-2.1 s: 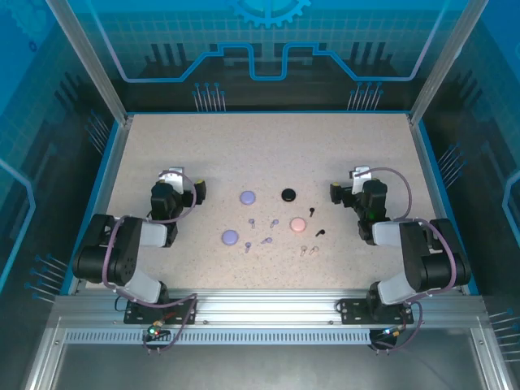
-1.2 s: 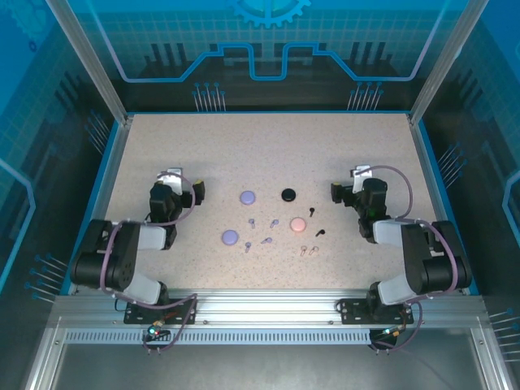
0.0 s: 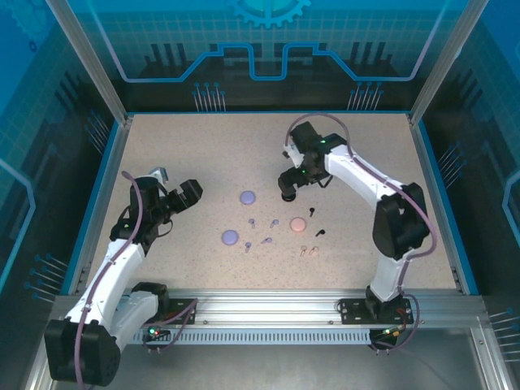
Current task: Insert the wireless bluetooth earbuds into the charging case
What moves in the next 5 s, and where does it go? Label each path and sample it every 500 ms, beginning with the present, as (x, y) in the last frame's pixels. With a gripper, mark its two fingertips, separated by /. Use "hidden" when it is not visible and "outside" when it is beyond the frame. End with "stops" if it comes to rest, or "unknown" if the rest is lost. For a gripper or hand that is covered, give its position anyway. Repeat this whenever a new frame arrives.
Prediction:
black charging case: (288, 195) (288, 195) (288, 195) (290, 195) (292, 194) (283, 196) (271, 201) hidden hidden hidden (263, 190)
robot's left gripper: (175, 199)/(197, 186) (175, 200)/(197, 188) (175, 200)/(197, 188) (175, 201)/(197, 188) (183, 200)/(204, 188) (219, 190)/(234, 184) (248, 194)/(259, 192) (260, 201)/(269, 201) (266, 203)/(272, 203) (269, 203)/(272, 203) (263, 193)/(266, 195)
robot's right gripper: (287, 189)/(311, 177) (280, 199)/(300, 190) (279, 200)/(297, 193) (281, 200)/(295, 194) (286, 200)/(297, 194) (280, 197)/(289, 187) (267, 206)/(274, 193) (266, 206)/(273, 192) (266, 206)/(272, 192) (264, 207)/(272, 190) (275, 211)/(289, 180)

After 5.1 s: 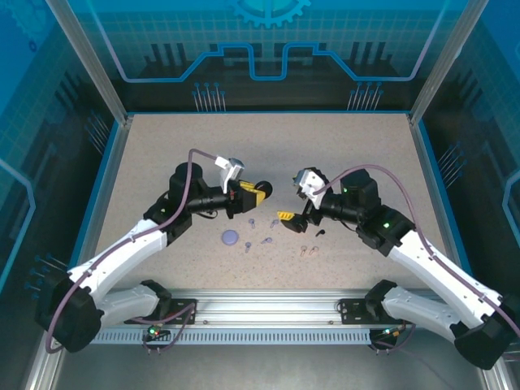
black charging case: (263, 190) (262, 193) (265, 200) (266, 201) (266, 202) (266, 202) (264, 203) stops
robot's left gripper: (262, 192)/(264, 195) (261, 193)/(263, 199) (264, 199)/(265, 206) (265, 202)/(266, 208) (265, 200)/(267, 211) (266, 202)/(267, 210) (267, 202)/(268, 212) (267, 201)/(268, 212) (267, 203)/(268, 210) stops
robot's right gripper: (279, 212)/(294, 180) (278, 215)/(284, 187) (272, 210)/(273, 190) (271, 206)/(271, 197) (271, 205)/(272, 197) (271, 205)/(271, 198) (268, 207)/(268, 200) (270, 207)/(270, 201) (270, 206)/(270, 200) (270, 213)/(272, 193) (269, 210)/(272, 190)

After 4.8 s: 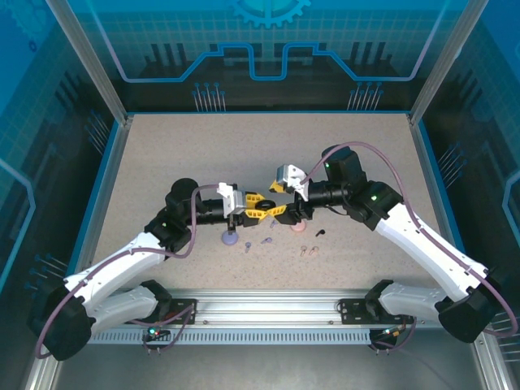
robot's right gripper: (269, 212)/(271, 191) (270, 208)/(273, 188) (272, 201)/(276, 181) (291, 187)/(304, 168) (310, 202)/(325, 201) (308, 209)/(319, 209) (308, 209)/(318, 209) stops

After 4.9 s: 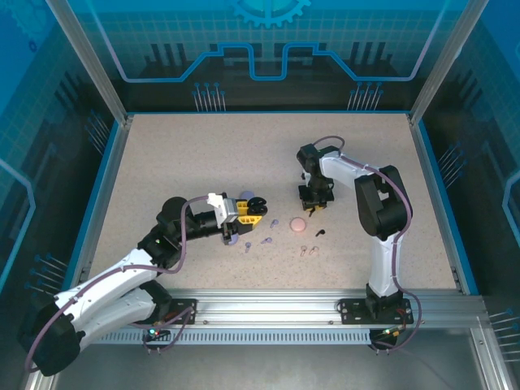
black charging case: (257, 206) (257, 206) (257, 206) (257, 206) (257, 206) (257, 206) (257, 206) (257, 206) (259, 206) (271, 202) (275, 199)
robot's left gripper: (259, 210)/(261, 216) (259, 210)/(261, 216) (259, 209)/(261, 216) (259, 210)/(261, 216) (259, 210)/(261, 216) (259, 210)/(261, 216) (259, 210)/(261, 216) (259, 210)/(261, 217) (262, 210)/(263, 216) (273, 205)/(275, 210) (279, 202)/(281, 207)
robot's right gripper: (309, 211)/(314, 210) (309, 211)/(315, 211) (308, 216)/(318, 214) (310, 219)/(320, 216) (310, 218)/(319, 216) (308, 217)/(316, 216) (309, 219)/(316, 217) (310, 218)/(315, 217) (309, 201)/(313, 200) (297, 189)/(301, 187) (279, 198)/(284, 195)

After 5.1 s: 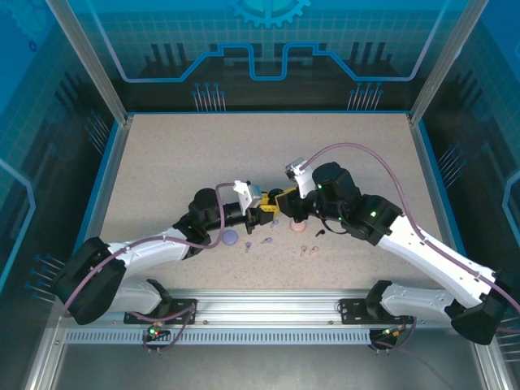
black charging case: (275, 198) (275, 198) (275, 198) (273, 197) (271, 197) (268, 196) (262, 197) stops
robot's left gripper: (279, 202)/(281, 207) (279, 202)/(281, 207) (279, 201)/(281, 206) (278, 200)/(281, 205) (279, 200)/(281, 205) (269, 197)/(272, 203) (265, 199)/(267, 205) stops
robot's right gripper: (278, 198)/(282, 195) (277, 197)/(281, 194) (273, 197)/(277, 194) (271, 199)/(279, 193) (280, 187)/(297, 178) (315, 202)/(333, 203) (314, 230)/(332, 230) (315, 234)/(331, 234) (318, 236)/(330, 235) (320, 236)/(330, 236) (320, 230)/(330, 230)

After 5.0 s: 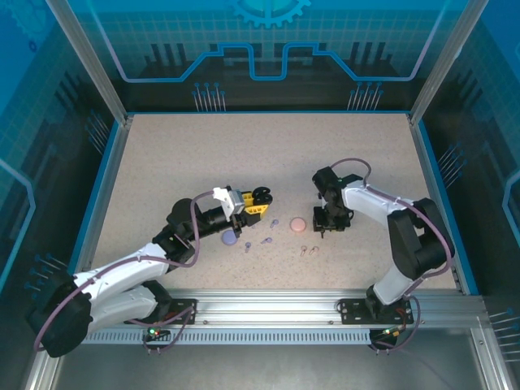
black charging case: (262, 197) (261, 197) (261, 198) (261, 198) (266, 200) (271, 198) stops
black earbud: (323, 233) (323, 233) (323, 232) (323, 231) (323, 215) hidden hidden hidden hidden hidden hidden
robot's left gripper: (264, 200)/(267, 205) (263, 201)/(266, 206) (263, 201)/(266, 207) (263, 201)/(266, 207) (267, 203)/(270, 209) (274, 201)/(276, 206) stops
robot's right gripper: (320, 230)/(330, 230) (319, 230)/(329, 230) (319, 231)/(327, 231) (321, 231)/(327, 231) (321, 210)/(326, 210) (305, 195)/(311, 194) (282, 186)/(287, 183) (276, 188)/(282, 186) stops

